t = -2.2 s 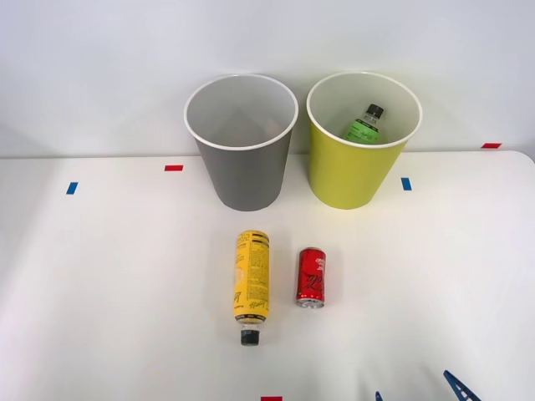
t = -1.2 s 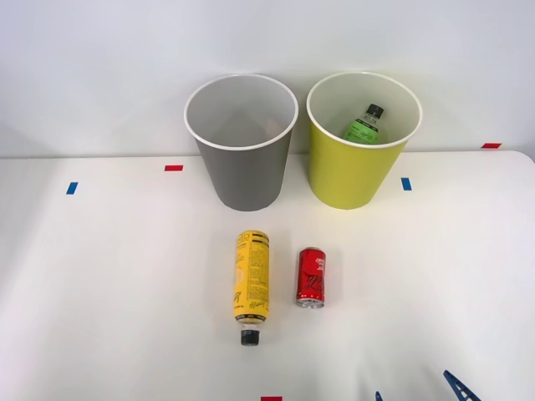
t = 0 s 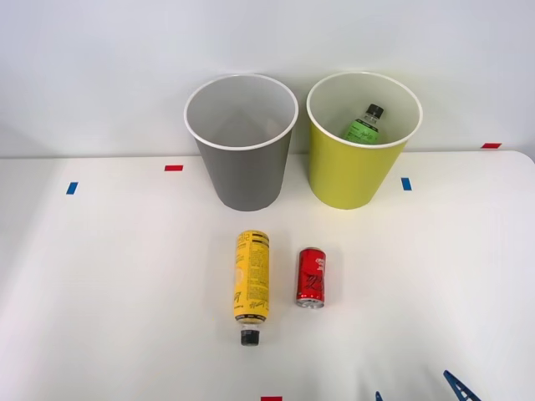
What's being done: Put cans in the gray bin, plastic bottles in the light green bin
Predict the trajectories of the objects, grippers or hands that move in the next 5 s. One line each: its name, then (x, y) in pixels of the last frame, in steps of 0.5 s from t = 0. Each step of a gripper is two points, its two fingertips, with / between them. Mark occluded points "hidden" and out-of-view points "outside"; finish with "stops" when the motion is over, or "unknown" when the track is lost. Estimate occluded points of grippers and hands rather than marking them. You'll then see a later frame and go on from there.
robot's right gripper: (381, 396)/(444, 377) (381, 396)/(444, 377) (381, 396)/(444, 377) (381, 396)/(444, 377) (381, 396)/(444, 377) (381, 386)/(444, 366) (376, 352)/(435, 335) (368, 330)/(426, 326) (347, 299)/(404, 301) (326, 278)/(378, 282) (308, 271)/(359, 275)

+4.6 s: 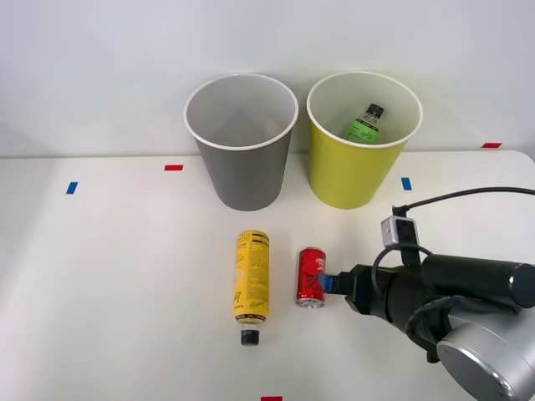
red cola can: (311, 277) (311, 277) (311, 277) (311, 277) (312, 278) (314, 275) (314, 264) (296, 224) (276, 171) (251, 111) (220, 52)
robot's right gripper: (321, 276)/(372, 281) (308, 271)/(359, 275) (298, 270)/(348, 283) (287, 264)/(335, 277) (295, 264)/(331, 274) (312, 268)/(315, 269) (309, 252)/(310, 252) (292, 213)/(293, 213) (267, 152)/(268, 152) (241, 83)/(242, 83) (209, 25)/(210, 25)

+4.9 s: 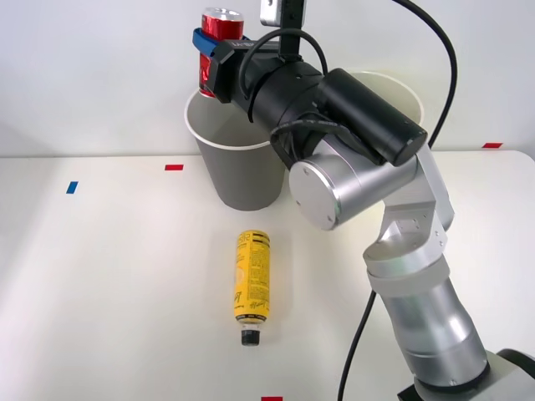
robot's right gripper: (210, 30)/(212, 30) (205, 14)/(207, 14) (208, 26)/(212, 25) (182, 30)/(234, 21) (206, 38)/(264, 16) (257, 99)/(316, 71) (328, 193)/(384, 170) (399, 242)/(457, 236) (415, 269)/(472, 277) (410, 272)/(468, 276) (407, 323)/(470, 321)

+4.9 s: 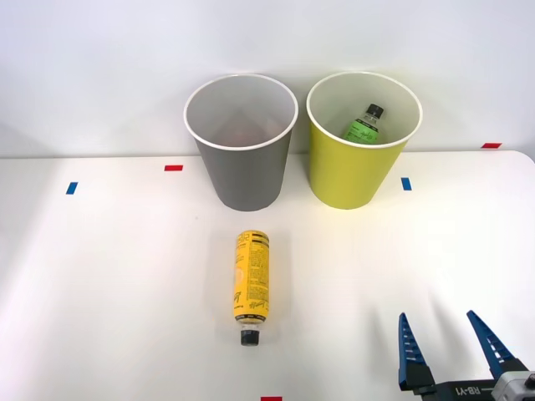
robot's right gripper: (406, 318)/(468, 316) (410, 378)/(477, 372) (399, 394)/(466, 387) stops

